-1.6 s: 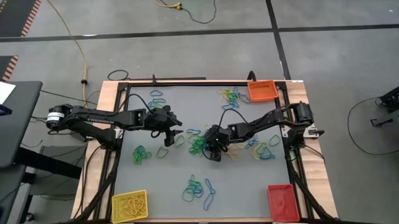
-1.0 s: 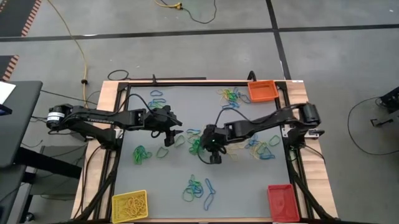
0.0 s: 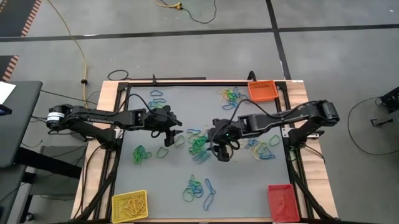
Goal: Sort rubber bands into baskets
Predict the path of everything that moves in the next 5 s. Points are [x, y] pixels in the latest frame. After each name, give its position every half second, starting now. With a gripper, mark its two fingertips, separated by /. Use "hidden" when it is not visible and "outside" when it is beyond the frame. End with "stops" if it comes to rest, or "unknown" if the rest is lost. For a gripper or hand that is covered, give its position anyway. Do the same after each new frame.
green rubber band: [211, 146] [212, 146] [213, 145] [215, 145] [218, 142] hidden hidden hidden hidden hidden hidden
robot's right gripper: [207, 150]/[207, 143] [215, 145]/[215, 137] [221, 143]/[222, 137] [217, 145]/[218, 139] [218, 145]/[218, 144] [228, 114]/[228, 114] [250, 92]/[250, 92] [265, 86]/[265, 85] [265, 88]/[266, 87] [255, 90]/[262, 86] [236, 96]/[241, 91]

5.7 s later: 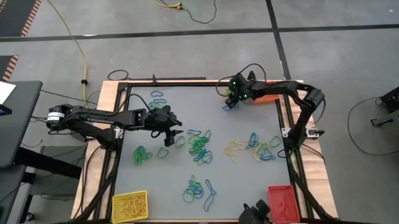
blue rubber band: hidden hidden hidden [234, 98] [234, 100] hidden [240, 97] [240, 106] hidden [270, 166] hidden
robot's right gripper: [231, 98]/[236, 94] [231, 94]/[231, 93] [232, 95]/[232, 94] [229, 105]/[230, 104] [234, 101]/[234, 101] [247, 87]/[248, 86] [244, 89]/[244, 89] [244, 116]/[244, 115] [260, 151]/[261, 151] [278, 175]/[278, 174] [280, 194]/[281, 194]

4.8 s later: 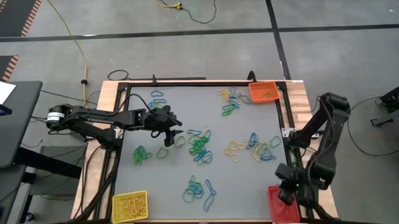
robot's right gripper: [280, 188]/[281, 187] [280, 198]/[281, 197] [280, 197]/[284, 192] [272, 190]/[275, 183] [245, 162]/[248, 154] [228, 139]/[232, 132] [224, 133]/[228, 126] [228, 125]/[232, 118] [223, 119]/[226, 113] [224, 114]/[227, 109] [226, 112]/[226, 112]

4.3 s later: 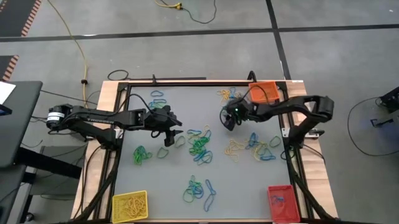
green rubber band: hidden hidden hidden [234, 101] [234, 116] [227, 129] [217, 135] [218, 136] [218, 136] hidden hidden
green rubber band: hidden hidden hidden [236, 101] [236, 107] [238, 116] [239, 123] hidden hidden hidden [240, 123]
robot's right gripper: [224, 116]/[227, 110] [225, 113]/[227, 110] [226, 107]/[226, 107] [235, 99]/[235, 98] [235, 107]/[236, 105] [235, 111]/[237, 108] [236, 112]/[237, 111] [223, 141]/[225, 134] [218, 139]/[219, 132] [226, 125]/[227, 125] [255, 97]/[256, 97]

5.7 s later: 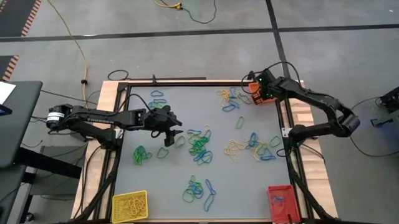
robot's right gripper: [263, 93]/[268, 91] [249, 105]/[254, 101] [239, 128]/[241, 122] [237, 131]/[238, 125] [238, 128]/[238, 128] [245, 109]/[245, 109] [256, 95]/[256, 95] [259, 92]/[259, 92] [259, 92]/[261, 91] [256, 93]/[263, 89] [246, 95]/[252, 91]

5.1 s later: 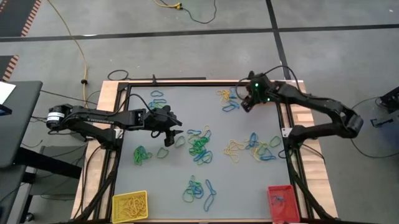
robot's right gripper: [244, 99]/[249, 94] [236, 110]/[240, 105] [229, 117]/[233, 112] [223, 115]/[227, 110] [224, 124]/[227, 119] [222, 144]/[223, 137] [224, 156]/[223, 149] [227, 159]/[227, 151] [227, 156]/[227, 149] [226, 135]/[228, 128] [229, 111]/[232, 106]

